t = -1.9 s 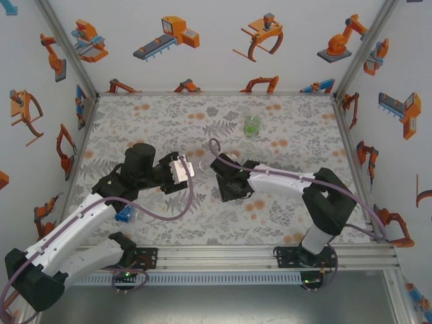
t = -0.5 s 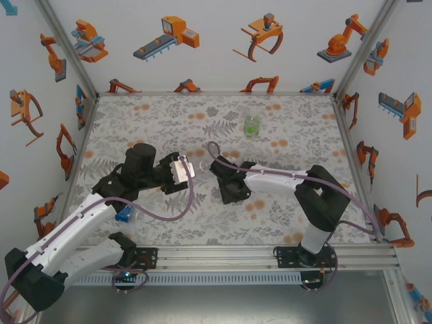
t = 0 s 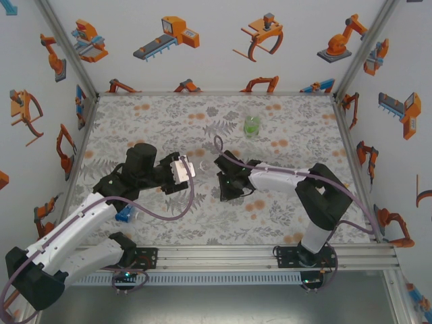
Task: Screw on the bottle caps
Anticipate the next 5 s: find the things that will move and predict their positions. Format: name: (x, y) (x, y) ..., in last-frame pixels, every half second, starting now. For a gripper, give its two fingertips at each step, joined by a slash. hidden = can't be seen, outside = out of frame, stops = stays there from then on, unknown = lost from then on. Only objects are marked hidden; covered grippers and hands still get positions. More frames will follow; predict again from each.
clear plastic bottle: (188, 169) (189, 169) (189, 170) (190, 170) (190, 170) (190, 170) (191, 170) (191, 172) (193, 178) stops
white and blue bottle cap: hidden hidden hidden hidden hidden hidden hidden (228, 172) (223, 176) (218, 179) (215, 180)
robot's left gripper: (190, 163)/(194, 179) (191, 164)/(194, 179) (191, 164)/(195, 179) (191, 164)/(195, 180) (192, 165)/(195, 180) (192, 165)/(195, 180) (192, 165)/(195, 180) (193, 166)/(196, 182) (197, 173)/(199, 189) (198, 177)/(199, 193) (198, 177)/(199, 193)
robot's right gripper: (221, 189)/(225, 189) (230, 187)/(236, 189) (231, 179)/(240, 179) (222, 185)/(233, 183) (223, 186)/(231, 184) (223, 186)/(231, 185) (223, 185)/(230, 183) (224, 166)/(231, 162) (218, 176)/(221, 166) (212, 179)/(213, 169) (209, 182)/(210, 172)

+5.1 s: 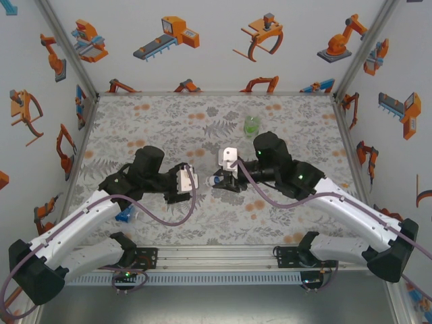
robot's left gripper: (198, 178)/(199, 194) (198, 180)/(198, 196) (198, 182)/(198, 198) (195, 180)/(196, 196) (189, 179)/(191, 193) (196, 175)/(198, 190) (199, 179)/(200, 194) (200, 180)/(200, 195) (199, 178)/(200, 193) (195, 177)/(197, 192) (200, 179)/(201, 194)
robot's right gripper: (209, 183)/(209, 173) (210, 188)/(209, 178) (209, 192)/(206, 182) (205, 178)/(208, 171) (207, 168)/(212, 172) (211, 160)/(221, 154) (212, 187)/(212, 170) (209, 188)/(209, 175) (207, 175)/(210, 168) (213, 164)/(218, 167) (211, 164)/(221, 156)

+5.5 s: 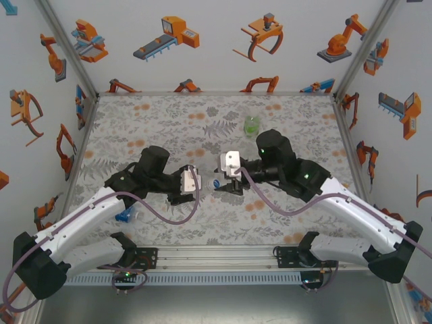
robot's right gripper: (211, 187)/(210, 171) (210, 189)/(209, 178) (208, 174)/(212, 168) (214, 164)/(220, 167) (217, 165)/(225, 154) (214, 189)/(213, 172) (210, 189)/(209, 177) (209, 187)/(209, 177) (214, 168)/(219, 170) (215, 162)/(224, 162) (213, 188)/(213, 171)

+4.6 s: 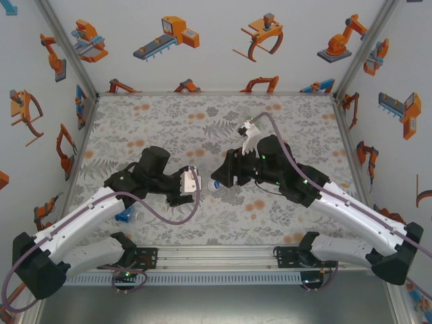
robot's right gripper: (214, 162)/(224, 158) (213, 191)/(212, 174) (210, 192)/(209, 180) (207, 184)/(209, 175) (211, 169)/(217, 171) (210, 166)/(218, 157) (209, 190)/(209, 174) (208, 191)/(207, 180) (207, 185)/(207, 176) (212, 165)/(218, 167) (218, 156)/(227, 158)

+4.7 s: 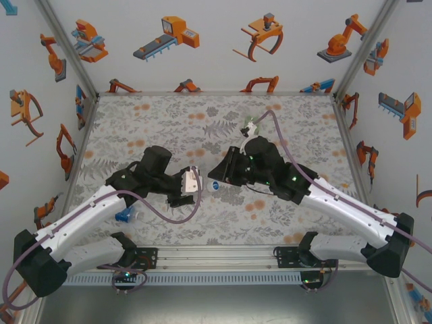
clear plastic bottle: (198, 185) (198, 183) (199, 179) (201, 175) (209, 164) (224, 143) (230, 133) stops
white and blue bottle cap: (214, 186) (215, 184) (215, 178) (215, 173) (220, 158) hidden hidden hidden (232, 117) stops
robot's left gripper: (202, 184)/(202, 199) (203, 183)/(203, 198) (204, 178)/(205, 193) (203, 177)/(205, 191) (198, 164)/(203, 186) (189, 156)/(198, 176) (188, 155)/(197, 174) (189, 155)/(197, 174) (190, 155)/(198, 174) (183, 146)/(196, 158) (139, 173)/(165, 169)
robot's right gripper: (214, 162)/(219, 164) (215, 158)/(226, 160) (210, 165)/(218, 167) (212, 163)/(218, 165) (222, 143)/(229, 143) (226, 120)/(233, 118) (226, 110)/(233, 108) (224, 113)/(233, 110) (223, 110)/(234, 106) (234, 107)/(246, 103) (245, 129)/(258, 126)

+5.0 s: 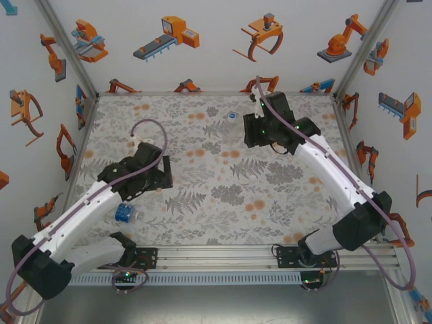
clear bottle with blue label: (124, 213) (124, 213) (124, 213) (124, 213) (126, 207) (138, 186) (156, 165) (173, 146) (184, 141) (189, 139) (198, 142)
robot's left gripper: (140, 172)/(166, 169) (103, 211)/(115, 190) (103, 222)/(108, 199) (101, 219)/(105, 198) (102, 215)/(104, 201) (117, 197)/(114, 183) (139, 172)/(134, 158) (155, 157)/(149, 143) (166, 152)/(162, 138) (167, 151)/(161, 133) (153, 147)/(156, 123)
robot's right gripper: (245, 129)/(258, 126) (246, 133)/(258, 131) (245, 133)/(258, 131) (246, 138)/(258, 135) (247, 139)/(260, 137) (239, 144)/(249, 144) (208, 141)/(218, 144) (192, 139)/(205, 145) (186, 131)/(197, 137) (188, 131)/(195, 135) (201, 134)/(210, 137)

